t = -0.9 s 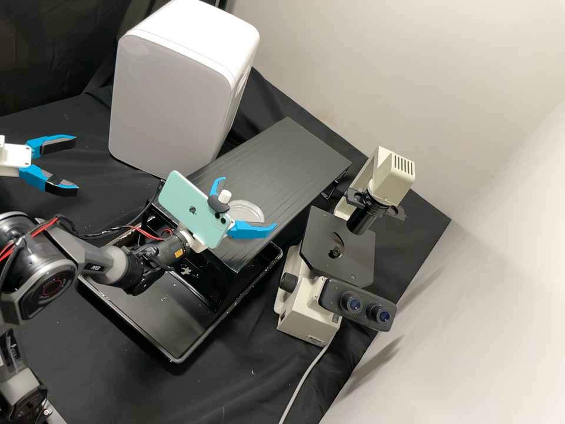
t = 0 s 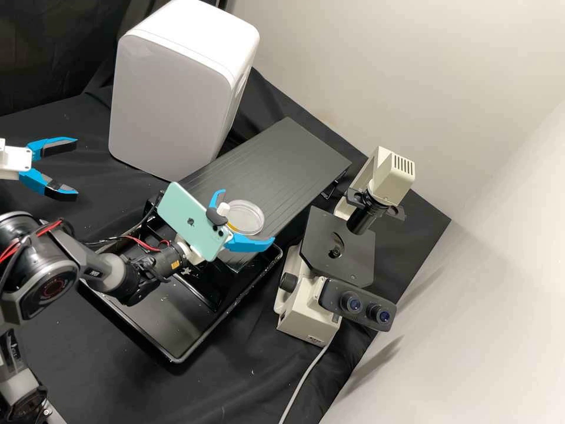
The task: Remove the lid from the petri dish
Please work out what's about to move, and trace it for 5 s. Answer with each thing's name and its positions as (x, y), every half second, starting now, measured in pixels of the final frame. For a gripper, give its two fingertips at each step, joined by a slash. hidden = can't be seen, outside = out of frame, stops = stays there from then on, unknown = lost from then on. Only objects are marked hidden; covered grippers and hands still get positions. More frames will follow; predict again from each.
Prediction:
robot's right gripper: (270, 242)/(221, 193) (272, 249)/(224, 201) (268, 234)/(218, 191) (276, 244)/(229, 195) (272, 238)/(224, 192) (267, 230)/(233, 199) (267, 230)/(233, 199) (264, 230)/(231, 197) (264, 224)/(229, 191) (236, 197)/(196, 170) (236, 203)/(197, 177)

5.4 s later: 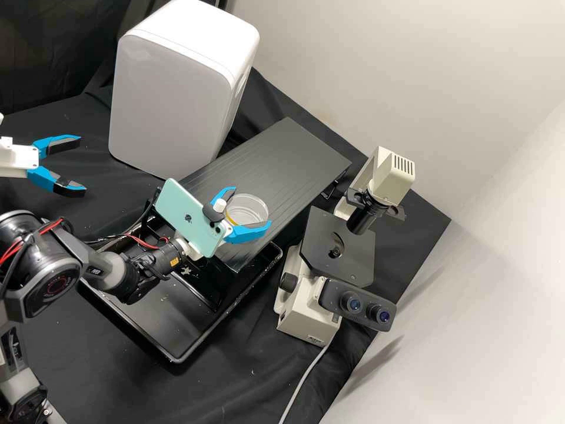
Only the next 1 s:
clear petri dish lid: (246, 210) (230, 200) (214, 189)
robot's right gripper: (266, 224)/(232, 191) (240, 200)/(201, 173) (235, 202)/(196, 176)

